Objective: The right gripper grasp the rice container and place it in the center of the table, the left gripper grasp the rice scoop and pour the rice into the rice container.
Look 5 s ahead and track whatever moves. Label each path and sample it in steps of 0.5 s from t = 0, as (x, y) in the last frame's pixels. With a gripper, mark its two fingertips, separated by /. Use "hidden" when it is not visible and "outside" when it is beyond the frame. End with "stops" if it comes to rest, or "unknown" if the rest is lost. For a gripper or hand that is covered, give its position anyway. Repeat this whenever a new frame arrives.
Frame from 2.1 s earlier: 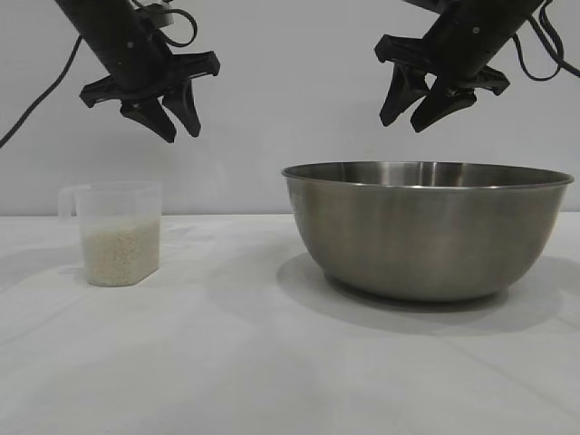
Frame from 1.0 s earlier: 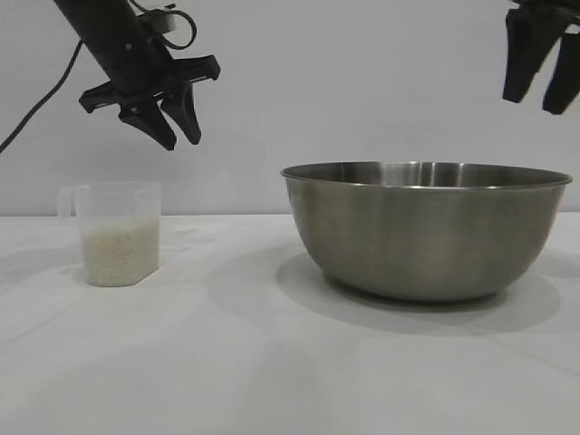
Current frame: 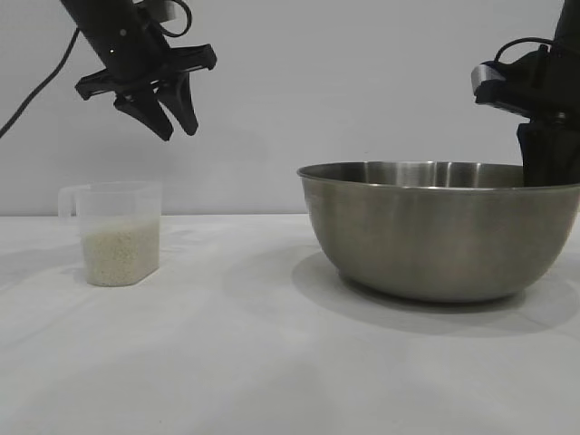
stainless steel bowl: (442, 228) (351, 232) (343, 233) stops
left gripper: (167, 140)/(192, 134) (167, 140)/(192, 134) (167, 140)/(192, 135) (167, 140)/(192, 135) (167, 140)/(192, 135) (167, 140)/(192, 135) (167, 140)/(192, 135) (167, 137)/(192, 131) (167, 128)/(192, 122) (167, 120)/(192, 115) (170, 101)/(195, 97)
right gripper: (540, 207)/(556, 209) (442, 204)/(463, 207) (415, 190)/(475, 196) (437, 136)/(496, 141) (515, 134)/(572, 137) outside outside outside outside outside outside

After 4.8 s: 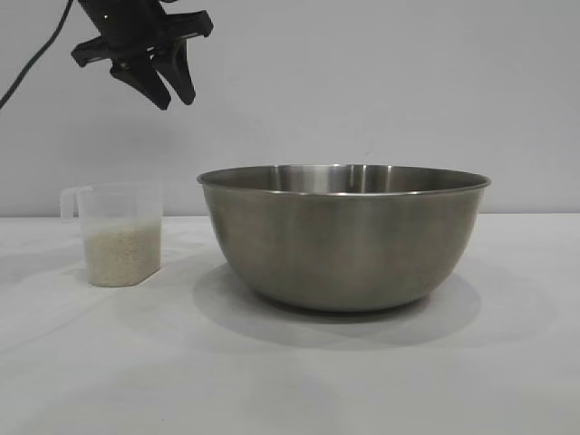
left gripper: (164, 109)/(189, 103) (178, 90)/(202, 87) (202, 82)/(224, 81) (212, 79)/(234, 78) (215, 75)/(238, 72) (175, 79)/(201, 78) (100, 91)/(129, 91) (61, 147)/(80, 148) (36, 216)/(41, 218) (56, 227)/(64, 231) (87, 219)/(97, 219)

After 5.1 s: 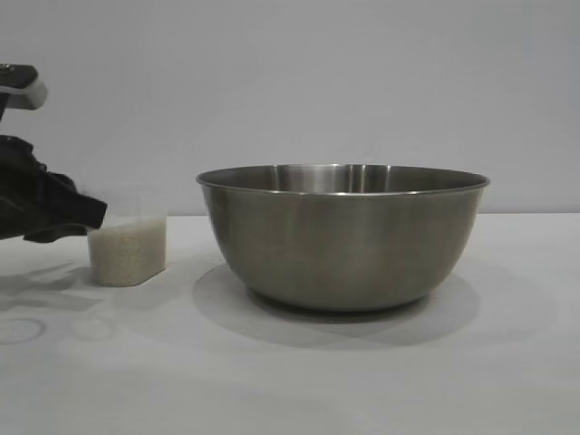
clear plastic measuring cup: (125, 232) (155, 216) (191, 145) (217, 125) (261, 93) (284, 93) (275, 125) (297, 112) (297, 121) (297, 121) (284, 83)
white rice: (127, 253) (155, 237) (185, 166) (210, 145) (252, 114) (274, 114) (277, 146) (301, 148) (304, 165) hidden hidden
left gripper: (92, 218)/(102, 217) (125, 191)/(133, 191) (165, 104)/(171, 110) (196, 68)/(201, 79) (257, 29)/(256, 42) (296, 30)/(290, 43) (304, 67)/(294, 76) (329, 53)/(315, 62) (333, 63)/(316, 72) (333, 63)/(316, 72) (280, 31)/(275, 41)

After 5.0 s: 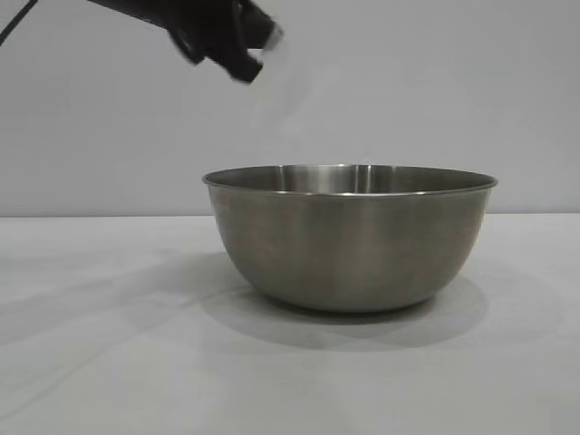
clear plastic measuring cup: (283, 80) (214, 82) (115, 149) (109, 193) (119, 229) stops
left gripper: (275, 28)/(272, 39) (204, 42)/(212, 44) (99, 110)/(107, 112) (77, 166)/(86, 168) (72, 216)/(82, 218) outside outside outside outside outside outside

